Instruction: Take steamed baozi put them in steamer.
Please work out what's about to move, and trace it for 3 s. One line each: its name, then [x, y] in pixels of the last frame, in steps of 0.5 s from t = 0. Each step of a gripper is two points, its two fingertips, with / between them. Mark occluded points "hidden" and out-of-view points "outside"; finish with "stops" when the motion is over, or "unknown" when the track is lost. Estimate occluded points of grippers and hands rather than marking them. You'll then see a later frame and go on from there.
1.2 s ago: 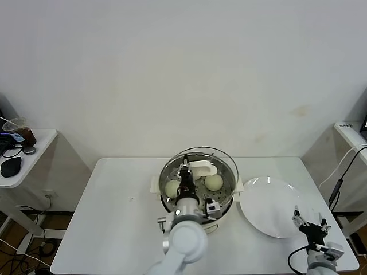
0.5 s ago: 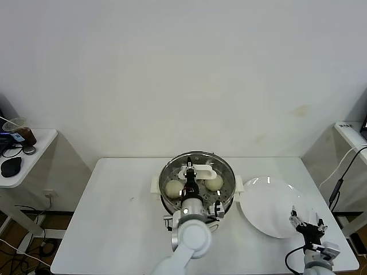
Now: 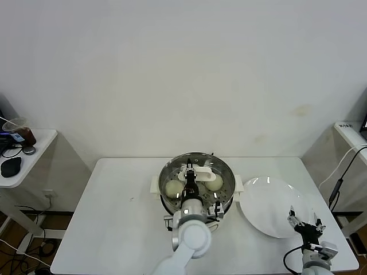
robot's left gripper: [189, 160]/[189, 162] [189, 160]/[190, 163] [191, 159]/[191, 170] [189, 163]/[192, 180] [160, 157]/[168, 174] [115, 169]/[137, 182] [113, 210]/[138, 218]
robot's right gripper: [317, 213]/[295, 205] [317, 214]/[295, 206] [316, 213]/[294, 206] [315, 214]/[293, 206] [311, 212]/[289, 204] [295, 209]/[273, 205] [288, 217]/[265, 215]

